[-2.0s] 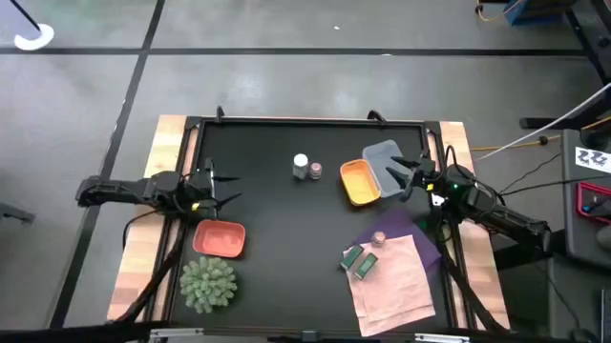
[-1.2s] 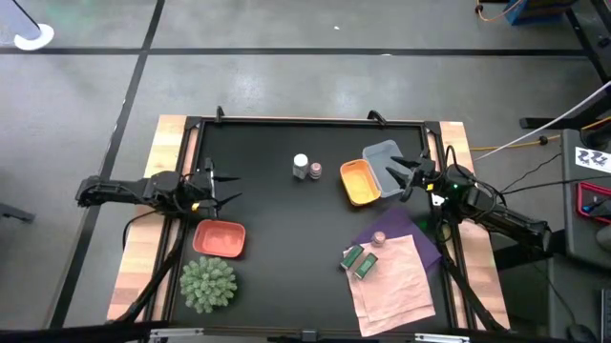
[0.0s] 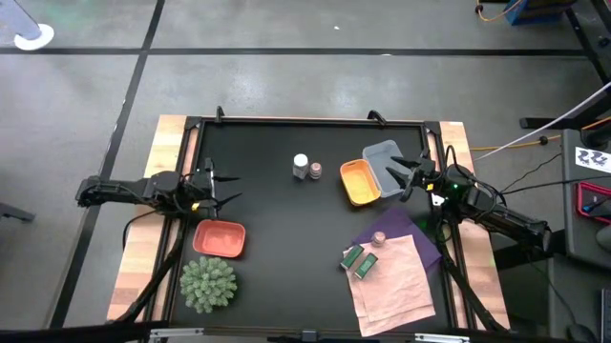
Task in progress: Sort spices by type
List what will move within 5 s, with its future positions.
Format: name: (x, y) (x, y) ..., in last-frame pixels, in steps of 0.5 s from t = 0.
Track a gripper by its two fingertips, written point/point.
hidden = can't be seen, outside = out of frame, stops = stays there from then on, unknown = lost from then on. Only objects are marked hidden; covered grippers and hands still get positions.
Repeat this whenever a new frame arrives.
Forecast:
robot's right gripper: (386, 167)/(391, 158) (387, 167)/(391, 158) (387, 167)/(392, 157) (388, 164)/(393, 156) (389, 163)/(393, 155) (387, 167)/(392, 157) (391, 165)/(396, 154) (378, 163)/(382, 151) (344, 154)/(348, 141) (323, 162)/(325, 150) (316, 172)/(317, 160)

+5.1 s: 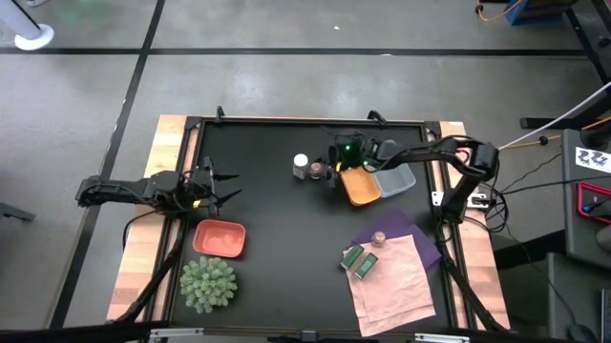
robot's right gripper: (315, 173)/(315, 160) (315, 171)/(316, 158) (315, 173)/(316, 160) (315, 177)/(316, 165) (316, 174)/(317, 164) (338, 158)/(341, 147) (374, 157)/(381, 148) (380, 157)/(388, 151) (379, 156)/(388, 150) (377, 157)/(390, 148) (386, 160)/(399, 151)

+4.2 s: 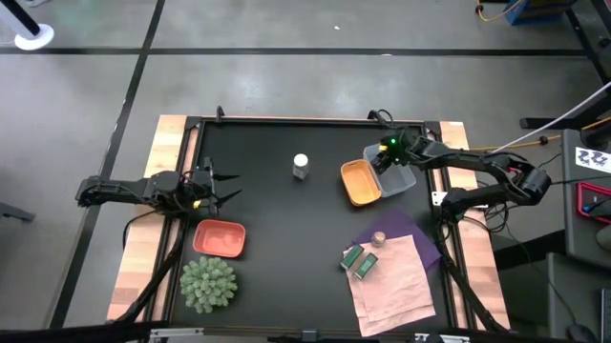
robot's right gripper: (378, 156)/(388, 149) (378, 156)/(390, 148) (386, 166)/(397, 157) (383, 196)/(393, 186) (381, 223)/(390, 211) (375, 234)/(384, 221) (373, 239)/(381, 225) (372, 243)/(380, 228) (373, 244)/(380, 230) (375, 240)/(380, 230) (384, 221)/(388, 210)

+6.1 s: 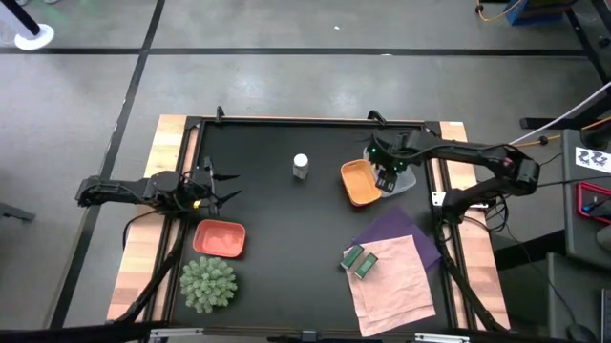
robot's left gripper: (240, 178)/(241, 191) (240, 178)/(241, 191) (240, 178)/(241, 191) (240, 178)/(241, 191) (240, 178)/(241, 191) (237, 171)/(239, 184) (244, 160)/(248, 171) (266, 160)/(272, 171) (279, 157)/(285, 169) (285, 152)/(295, 164) (289, 162)/(298, 174)
robot's right gripper: (385, 175)/(390, 165) (383, 170)/(389, 161) (383, 170)/(389, 160) (384, 171)/(391, 161) (392, 169)/(398, 158) (378, 169)/(383, 159) (374, 166)/(379, 156) stops

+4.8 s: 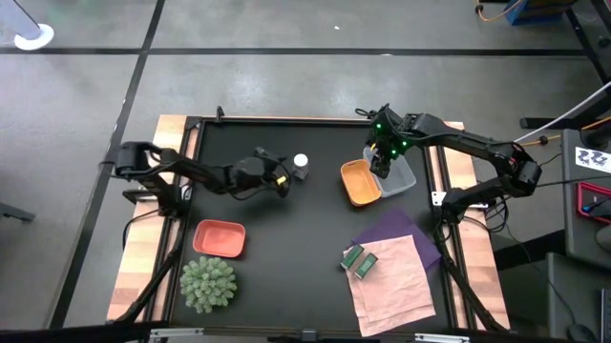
white-capped spice bottle: (301, 166) (301, 166) (301, 166) (300, 164) (292, 165) (273, 183) (252, 206) (235, 224) (237, 219) (241, 221) (243, 223)
robot's left gripper: (289, 160)/(297, 172) (293, 161)/(301, 173) (302, 156)/(311, 168) (304, 155)/(310, 164) (299, 155)/(305, 164) (270, 189)/(272, 200) (246, 221)/(248, 231) (242, 220)/(245, 230) (244, 210)/(248, 220) (248, 211)/(253, 222) (248, 216)/(253, 228)

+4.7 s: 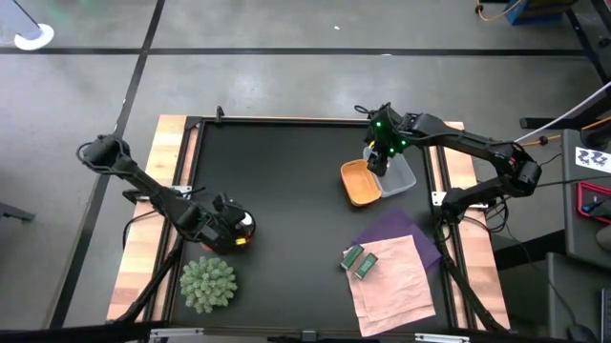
robot's left gripper: (248, 215)/(253, 226) (248, 216)/(253, 228) (248, 216)/(252, 228) (243, 218)/(247, 230) (243, 219)/(248, 229) (246, 220)/(250, 231) (250, 221)/(253, 233) (252, 214)/(255, 226) (262, 198)/(265, 211) (264, 189)/(268, 201) (264, 188)/(269, 200)
robot's right gripper: (369, 162)/(374, 151) (369, 162)/(374, 151) (369, 162)/(374, 151) (369, 162)/(374, 151) (369, 162)/(374, 151) (368, 162)/(373, 151) (368, 162)/(373, 151) (368, 163)/(372, 152) (365, 179)/(364, 168) (368, 219)/(361, 207) (371, 241)/(362, 229)

